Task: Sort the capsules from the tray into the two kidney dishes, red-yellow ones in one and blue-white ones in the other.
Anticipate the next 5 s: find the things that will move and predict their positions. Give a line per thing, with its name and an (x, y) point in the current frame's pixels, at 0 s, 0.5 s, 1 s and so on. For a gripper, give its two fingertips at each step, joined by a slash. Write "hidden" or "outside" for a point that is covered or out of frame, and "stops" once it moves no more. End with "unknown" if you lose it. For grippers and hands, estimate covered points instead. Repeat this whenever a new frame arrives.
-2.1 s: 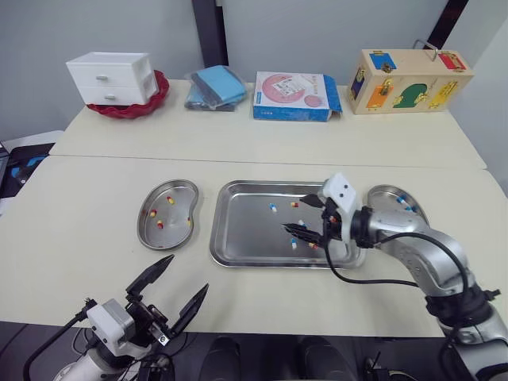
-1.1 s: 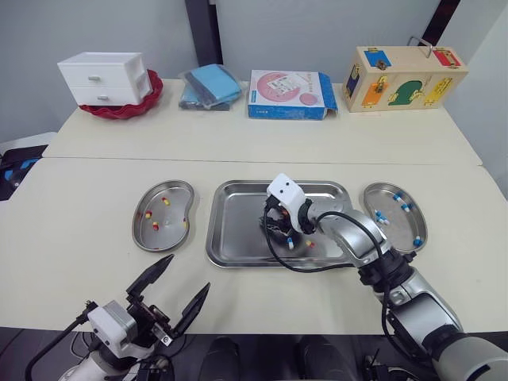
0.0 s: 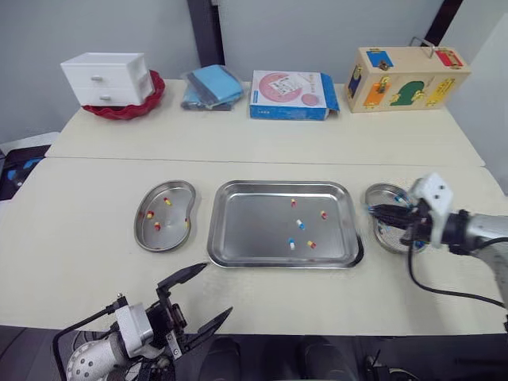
blue-white capsule: (370, 209) (415, 237) (417, 238) (418, 239) (416, 237) (415, 237) hidden hidden hidden hidden hidden
blue-white capsule: (292, 244) (291, 244) (292, 244) (294, 244) (292, 244) (291, 243) (294, 243) (296, 242) (295, 241) hidden (315, 229)
left gripper: (207, 264)/(233, 307) (214, 265)/(237, 310) (173, 256)/(198, 291) (132, 246)/(158, 271) (65, 228)/(97, 251) (102, 229)/(128, 254) (166, 245)/(192, 280) (207, 256)/(233, 297) (212, 258)/(238, 301) (210, 261)/(235, 305) (212, 264)/(234, 311)
right gripper: (370, 207)/(369, 211) (415, 207)/(395, 224) (431, 219)/(414, 242) (446, 232)/(433, 260) (453, 242)/(440, 271) (435, 244)/(424, 276) (352, 230)/(339, 260) (299, 224)/(288, 249) (294, 232)/(289, 245) (295, 237)/(294, 244) (316, 228)/(314, 232)

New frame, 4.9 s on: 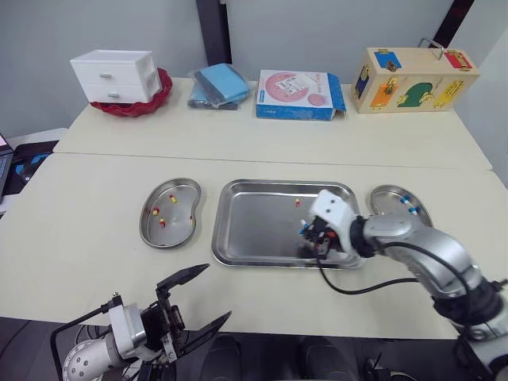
blue-white capsule: (303, 230) (362, 224) (396, 220) (393, 220) (390, 220) (388, 224) (380, 221) (379, 221) (379, 221) hidden hidden
left gripper: (210, 264)/(232, 311) (220, 260)/(241, 313) (227, 258)/(247, 313) (228, 257)/(249, 312) (229, 256)/(250, 311) (194, 239)/(218, 280) (87, 230)/(116, 252) (60, 231)/(90, 252) (100, 224)/(128, 249) (144, 236)/(173, 268) (189, 248)/(218, 287)
right gripper: (304, 229)/(302, 233) (362, 222)/(361, 226) (399, 216)/(395, 223) (404, 212)/(392, 225) (410, 207)/(389, 228) (419, 219)/(400, 243) (457, 244)/(442, 271) (464, 247)/(448, 274) (435, 237)/(421, 269) (380, 228)/(367, 255) (325, 218)/(313, 241)

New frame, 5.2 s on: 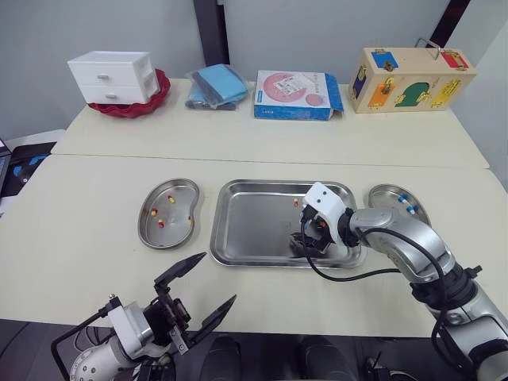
blue-white capsule: (305, 225) (305, 220) (325, 213) (393, 214) (405, 216) (401, 222) (397, 228) (395, 228) (394, 227) (398, 229) (399, 230)
left gripper: (206, 252)/(237, 294) (211, 253)/(240, 298) (218, 258)/(243, 306) (229, 260)/(248, 313) (230, 258)/(249, 310) (196, 242)/(220, 281) (139, 230)/(171, 254) (67, 244)/(102, 262) (75, 239)/(107, 260) (166, 205)/(186, 234) (244, 188)/(256, 218)
right gripper: (303, 214)/(291, 235) (305, 214)/(300, 226) (327, 212)/(326, 215) (393, 213)/(392, 216) (405, 215)/(403, 219) (415, 217)/(404, 232) (430, 224)/(410, 250) (447, 243)/(430, 271) (439, 250)/(423, 278) (398, 257)/(379, 289) (385, 254)/(360, 285)

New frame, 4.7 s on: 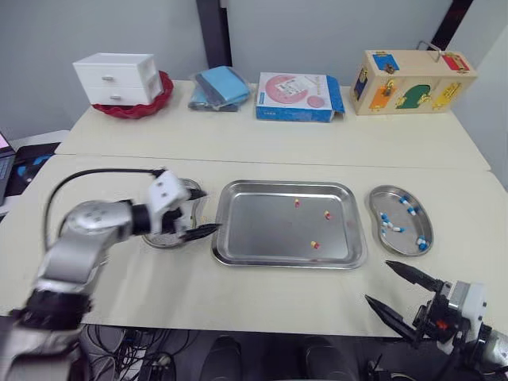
left gripper: (207, 193)/(222, 225) (268, 184)/(279, 214) (291, 189)/(301, 219) (294, 193)/(301, 217) (297, 198)/(302, 214) (298, 200)/(302, 212) (298, 203)/(300, 210) (298, 204)/(300, 210) (277, 199)/(279, 205) (222, 188)/(225, 192) (185, 188)/(188, 192)
right gripper: (385, 261)/(365, 295) (386, 249)/(357, 279) (383, 253)/(352, 280) (384, 252)/(352, 279) (385, 251)/(352, 277) (386, 250)/(352, 275) (386, 249)/(352, 275) (384, 249)/(351, 275) (377, 251)/(347, 282) (361, 257)/(340, 297) (354, 259)/(339, 303)

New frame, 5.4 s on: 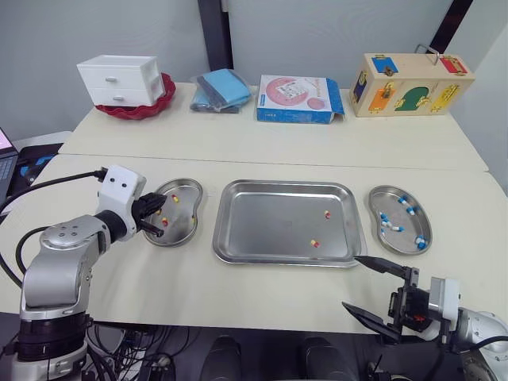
red-yellow capsule: hidden (153, 195) (162, 200) (161, 203) (160, 202) hidden hidden hidden (161, 202) stops
left gripper: (165, 195)/(167, 198) (154, 190)/(179, 202) (154, 189)/(185, 203) (130, 201)/(162, 216) (66, 224)/(100, 241) (104, 222)/(131, 245) (170, 214)/(188, 243) (236, 206)/(245, 240) (296, 210)/(294, 244) (317, 225)/(312, 251) (322, 233)/(319, 248)
right gripper: (354, 257)/(341, 302) (356, 256)/(342, 300) (355, 255)/(341, 298) (382, 250)/(368, 287) (456, 250)/(438, 275) (445, 255)/(427, 282) (411, 261)/(394, 293) (376, 268)/(360, 305) (370, 260)/(348, 292) (371, 264)/(347, 294) (371, 270)/(346, 300)

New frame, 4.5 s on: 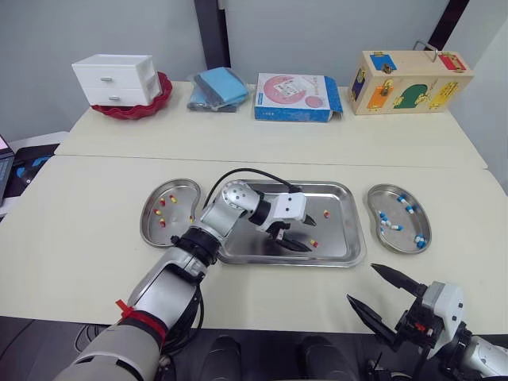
red-yellow capsule: (314, 243) (314, 243) hidden hidden hidden hidden hidden hidden (167, 216) (166, 217) (164, 218)
left gripper: (317, 225)/(312, 251) (322, 233)/(319, 248) (316, 233)/(316, 239) (287, 206)/(289, 212) (217, 206)/(219, 209) (174, 206)/(177, 208) (174, 206)/(176, 208) (169, 205)/(179, 211) (160, 201)/(190, 217) (108, 224)/(141, 241) (57, 247)/(92, 264)
right gripper: (371, 264)/(347, 294) (371, 270)/(346, 300) (371, 269)/(345, 298) (361, 266)/(342, 305) (360, 259)/(345, 299) (359, 256)/(347, 296) (358, 257)/(345, 297) (358, 258)/(345, 298) (358, 260)/(345, 298) (411, 256)/(395, 287) (464, 252)/(445, 276)

